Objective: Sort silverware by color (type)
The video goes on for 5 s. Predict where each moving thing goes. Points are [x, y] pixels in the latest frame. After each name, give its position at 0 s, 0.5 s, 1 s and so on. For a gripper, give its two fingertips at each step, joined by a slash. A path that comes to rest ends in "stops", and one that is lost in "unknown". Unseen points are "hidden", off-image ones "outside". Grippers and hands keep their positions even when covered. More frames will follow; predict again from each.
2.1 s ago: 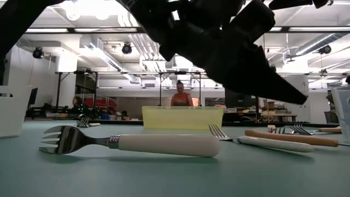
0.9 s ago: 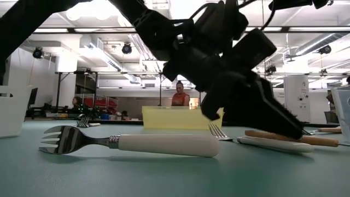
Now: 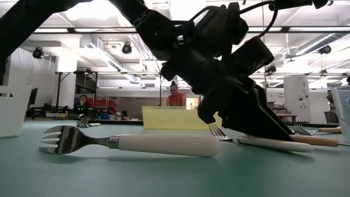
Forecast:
wooden-handled fork: [306, 140] [302, 140] [295, 137] [249, 118] [202, 99] [165, 85] [167, 92] [168, 100] [169, 104] [169, 105] [172, 106]
robot's left gripper: [287, 134]/[284, 140] [285, 137]/[284, 139] [280, 132]/[279, 133] [239, 94]/[238, 94] [194, 69]/[193, 68] [166, 86]/[165, 86] [163, 95]/[163, 96] [167, 102]/[167, 102] [169, 102]/[169, 102] stops
robot's right gripper: [269, 9]/[269, 9] [269, 9]/[269, 9] [269, 9]/[269, 9] [269, 9]/[269, 10] [264, 13]/[264, 13] [254, 35]/[255, 35] [254, 44]/[255, 44] [254, 45]/[255, 45] [247, 40]/[248, 40] [244, 40]/[245, 40] [243, 42]/[244, 42]

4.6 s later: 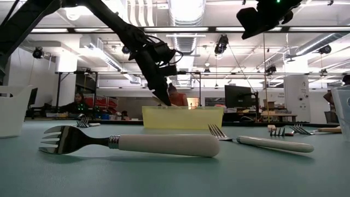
robot's left gripper: [169, 104]/[169, 104] [172, 103]/[172, 103] [172, 110]/[172, 111] [172, 113]/[172, 113] [174, 112]/[174, 112] [173, 112]/[173, 113] [173, 112]/[173, 113] [171, 112]/[171, 113] [161, 101]/[161, 101] [136, 91]/[136, 89] [109, 86]/[110, 84]
robot's right gripper: [243, 38]/[244, 38] [243, 44]/[244, 43] [243, 45]/[244, 44] [243, 45]/[244, 44] [243, 45]/[244, 44] [244, 45]/[245, 45] [244, 45]/[245, 45] [244, 46]/[245, 45] [244, 45]/[245, 45] [244, 46]/[245, 45] [241, 46]/[242, 46]

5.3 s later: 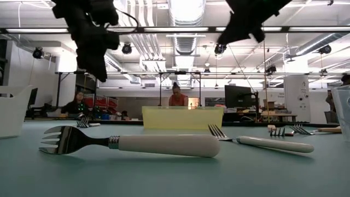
white-handled fork: [261, 141] [261, 141] [261, 141] [261, 141] [261, 141] [261, 141] [259, 142] [231, 121] [197, 94] [190, 88] [192, 89]
robot's left gripper: [103, 81]/[104, 78] [102, 76]/[102, 72] [99, 67]/[97, 62] [98, 62]/[94, 57] [102, 58]/[99, 53] [104, 57]/[100, 52] [106, 54]/[103, 49] [116, 47]/[113, 42] [131, 49]/[128, 44] [139, 77]/[134, 68] [157, 80]/[152, 66]
robot's right gripper: [217, 43]/[218, 44] [193, 45]/[194, 46] [224, 94]/[225, 94] [258, 119]/[260, 119] [246, 126]/[257, 125] [244, 143]/[255, 139] [247, 150]/[249, 149] [240, 136]/[241, 136] [193, 93]/[194, 93] [189, 88]/[190, 88] [192, 90]/[193, 89]

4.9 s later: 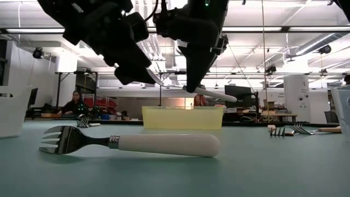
white-handled fork: [192, 89] [192, 89] [190, 92] [188, 93] [183, 81] [178, 69] hidden hidden hidden hidden hidden
robot's left gripper: [154, 80]/[149, 66] [161, 88]/[160, 77] [164, 88]/[165, 82] [164, 87]/[164, 87] [165, 78]/[165, 78] [151, 35]/[151, 35] outside outside outside outside outside
robot's right gripper: [192, 90]/[193, 89] [192, 90]/[193, 89] [192, 89]/[192, 89] [189, 89]/[190, 89] [193, 72]/[194, 72] outside outside outside outside outside outside

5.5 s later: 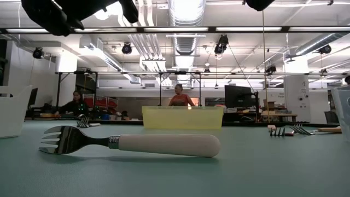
white-handled fork: hidden hidden hidden hidden [190, 4] [189, 5] [191, 8] [192, 10] [191, 9] [190, 8] [186, 10]
robot's left gripper: outside outside outside [157, 26]/[158, 17] outside outside outside outside outside outside outside
robot's right gripper: outside outside outside outside outside outside [186, 4]/[187, 4] [185, 4]/[186, 4] [179, 5]/[180, 4] stops

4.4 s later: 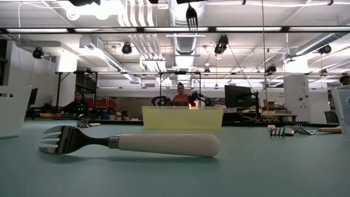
white-handled fork: [190, 8] [187, 10] [166, 11] hidden hidden [15, 12] [6, 42] [2, 53] [1, 52] [1, 51] hidden
robot's left gripper: outside outside outside [132, 0]/outside outside [22, 29]/[21, 28] outside outside outside outside outside
robot's right gripper: [179, 4]/[180, 4] [177, 5]/[182, 4] [177, 1]/[184, 1] [177, 3]/[184, 2] [182, 27]/[187, 25] stops

